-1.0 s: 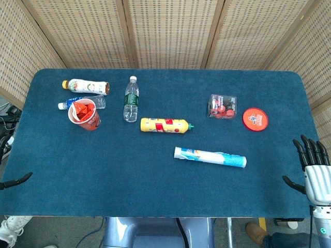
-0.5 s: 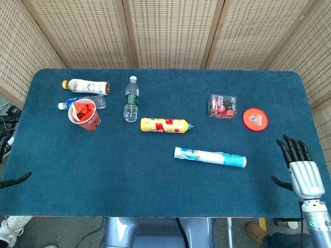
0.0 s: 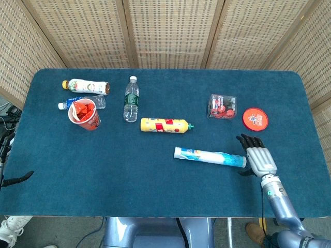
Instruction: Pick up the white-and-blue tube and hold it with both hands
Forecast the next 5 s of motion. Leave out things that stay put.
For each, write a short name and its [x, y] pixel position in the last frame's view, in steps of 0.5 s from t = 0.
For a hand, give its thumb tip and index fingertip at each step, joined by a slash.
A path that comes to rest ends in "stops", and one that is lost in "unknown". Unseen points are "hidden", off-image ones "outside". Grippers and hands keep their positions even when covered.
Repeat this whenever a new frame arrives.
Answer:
white-and-blue tube: [210, 157] [210, 157] [210, 157] [210, 152] [193, 147] [176, 145] [167, 142] [162, 142] [161, 144] [160, 145] [158, 141]
left hand: [34, 172]/[14, 134] [35, 171]/[16, 134] [35, 171]/[17, 134] [37, 171]/[21, 134] [56, 156]/[52, 118] [98, 152]/[105, 117] [126, 153]/[136, 119] [144, 158]/[153, 127] [153, 155]/[157, 136] [150, 152]/[153, 138] [147, 149]/[149, 134]
right hand: [238, 173]/[236, 136] [224, 170]/[221, 146] [223, 167]/[222, 150] [225, 163]/[224, 149] [210, 159]/[210, 143] [193, 154]/[192, 137] [185, 151]/[184, 134] [181, 152]/[180, 135] [178, 154]/[178, 137] [178, 154]/[177, 138] [185, 159]/[181, 125]

